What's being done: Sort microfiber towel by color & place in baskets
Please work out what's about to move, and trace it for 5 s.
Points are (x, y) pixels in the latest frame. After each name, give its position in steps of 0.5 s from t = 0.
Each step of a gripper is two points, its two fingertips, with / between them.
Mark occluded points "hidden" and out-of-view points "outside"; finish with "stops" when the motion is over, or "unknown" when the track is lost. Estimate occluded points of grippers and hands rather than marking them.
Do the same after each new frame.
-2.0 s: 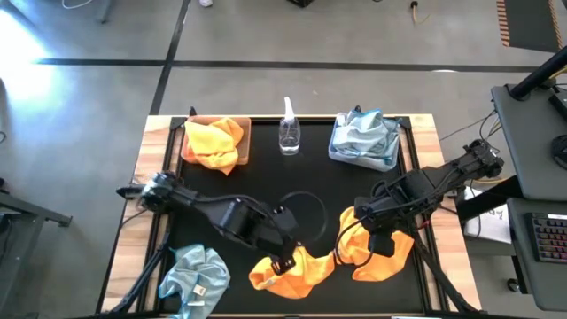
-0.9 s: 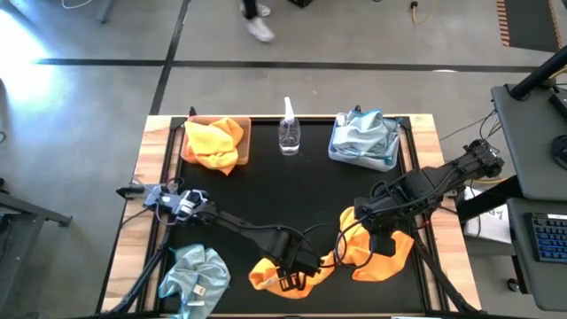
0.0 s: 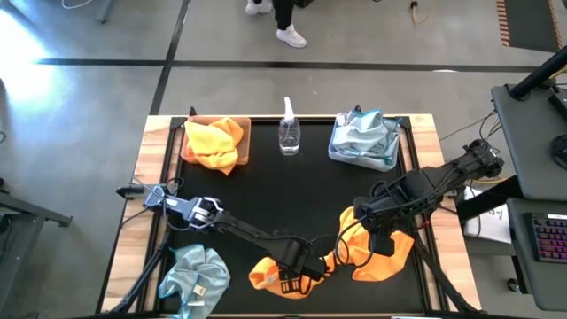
orange microfiber towel: (291, 273) (291, 273) (291, 272) (288, 271) (286, 270) (282, 273) (282, 261) (285, 248) (288, 236) (270, 210) (251, 184)
robot's left gripper: (284, 259)/(286, 268) (285, 259)/(287, 269) (286, 264)/(286, 264) (282, 261)/(282, 261) (280, 259)/(280, 259) (279, 257)/(279, 257) (280, 250)/(280, 250) (282, 233)/(282, 233) (278, 224)/(278, 224) (263, 201)/(263, 201) (236, 166)/(236, 166)
robot's right gripper: (371, 232)/(371, 229) (371, 232)/(371, 229) (371, 232)/(371, 229) (369, 231)/(370, 227) (367, 230)/(367, 226) (365, 229)/(366, 225) (364, 228)/(364, 224) (360, 223)/(360, 219) (354, 216)/(355, 212) (352, 210)/(352, 207) (348, 210)/(349, 207)

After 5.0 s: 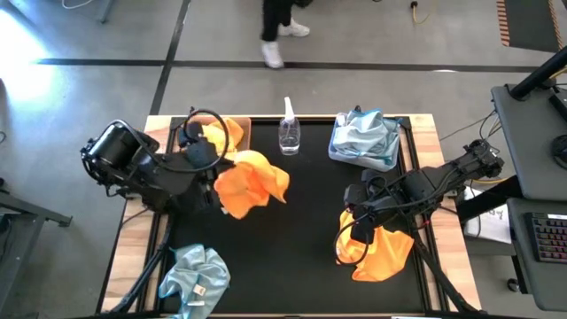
orange microfiber towel: (250, 183) (232, 150) (214, 117) (192, 99) (177, 90) (185, 85) (205, 85) (206, 84) (209, 94) (214, 116) (216, 129)
robot's left gripper: (235, 164)/(235, 164) (215, 124)/(215, 124) (190, 89)/(190, 89) (167, 68)/(167, 68) (155, 56)/(155, 56) (171, 52)/(171, 52) (176, 54)/(176, 54) (190, 53)/(190, 53) (191, 68)/(191, 68) (197, 87)/(197, 87) (199, 103)/(199, 103)
robot's right gripper: (348, 210)/(349, 206) (347, 208)/(348, 204) (347, 208)/(348, 204) (345, 202)/(347, 198) (341, 194)/(342, 190) stops

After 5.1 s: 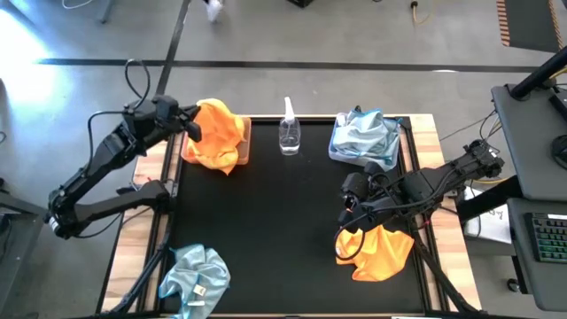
orange microfiber towel: (216, 131) (216, 135) (216, 138) (216, 140) stops
robot's left gripper: (199, 107)/(199, 107) (207, 116)/(207, 116) (200, 116)/(200, 116) (198, 116)/(202, 117) (198, 118)/(205, 122) (195, 132)/(198, 136) (202, 140)/(202, 144) (199, 138)/(197, 143) stops
robot's right gripper: (339, 194)/(341, 190) (339, 193)/(341, 190) (337, 193)/(340, 190) (337, 194)/(339, 190) (337, 196)/(339, 193) (337, 200)/(338, 196) (349, 222)/(350, 219) (374, 226)/(375, 223) (378, 229)/(379, 226) (366, 238)/(370, 230) (363, 237)/(368, 226)

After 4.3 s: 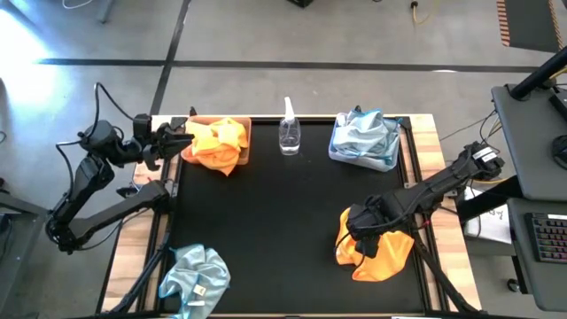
orange microfiber towel: (373, 246) (373, 246) (373, 246) (373, 246) (374, 245) (374, 246) (372, 247) (359, 251) (321, 207) (302, 178) (300, 166)
robot's left gripper: (195, 137)/(193, 141) (195, 137)/(193, 141) (195, 137)/(193, 142) (194, 137)/(192, 141) (195, 137)/(192, 142) (195, 138)/(192, 142) (195, 138)/(192, 142) (195, 139)/(192, 143) (195, 139)/(192, 143) (192, 132)/(188, 137) (208, 123)/(205, 128)
robot's right gripper: (367, 236)/(369, 231) (364, 239)/(369, 229) (362, 235)/(366, 223) (361, 236)/(365, 225) (365, 236)/(370, 226) (365, 238)/(369, 229) (364, 236)/(365, 235) (353, 239)/(353, 239) (324, 210)/(324, 210) (317, 165)/(317, 165) (317, 155)/(317, 155)

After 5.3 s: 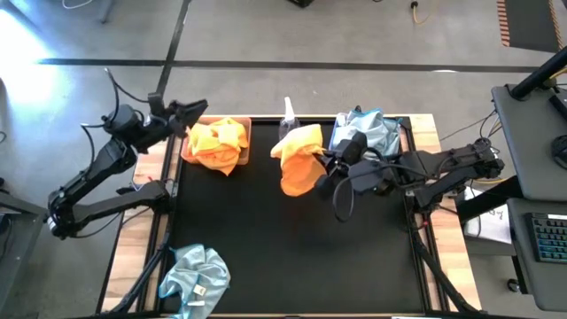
orange microfiber towel: (299, 159) (296, 144) (291, 136) (284, 136) (282, 136) (290, 134) (296, 133) (295, 134) (291, 134) (288, 136) (284, 140)
robot's left gripper: (208, 102)/(209, 105) (224, 131)/(221, 140) (239, 133)/(236, 142) (254, 125)/(250, 133) (269, 124)/(262, 133) (272, 123)/(265, 132) (273, 126)/(267, 134) (273, 125)/(268, 134) (277, 130)/(271, 138) (279, 129)/(273, 137) (277, 133)/(275, 135)
robot's right gripper: (315, 152)/(315, 152) (311, 138)/(311, 138) (310, 124)/(310, 124) (302, 122)/(303, 122) (292, 127)/(292, 127) (300, 124)/(300, 124) (304, 124)/(304, 124) (305, 121)/(305, 121) (299, 122)/(299, 122) (293, 128)/(293, 127) (289, 130)/(290, 130)

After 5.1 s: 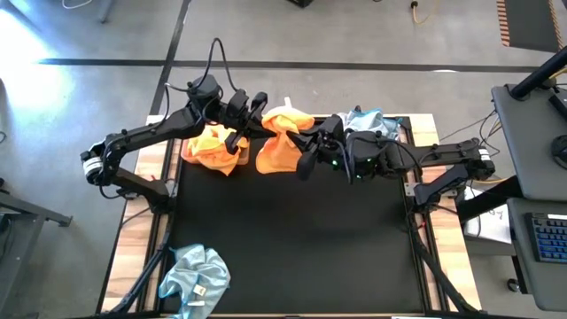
orange microfiber towel: (283, 140) (283, 140) (283, 143) (283, 146) (247, 144) (234, 139) (222, 133) (212, 130) (213, 137) stops
robot's left gripper: (276, 134)/(276, 134) (276, 134)/(276, 134) (276, 135)/(276, 135) (273, 132)/(273, 132) (247, 119)/(247, 119) (219, 95)/(219, 95) (198, 94)/(198, 94) (185, 97)/(185, 97) (192, 108)/(199, 112) (204, 131)/(209, 135) (193, 126)/(198, 130)
robot's right gripper: (289, 131)/(289, 131) (289, 131)/(290, 130) (286, 135)/(293, 126) (290, 140)/(298, 130) (302, 148)/(310, 138) (302, 154)/(310, 144) stops

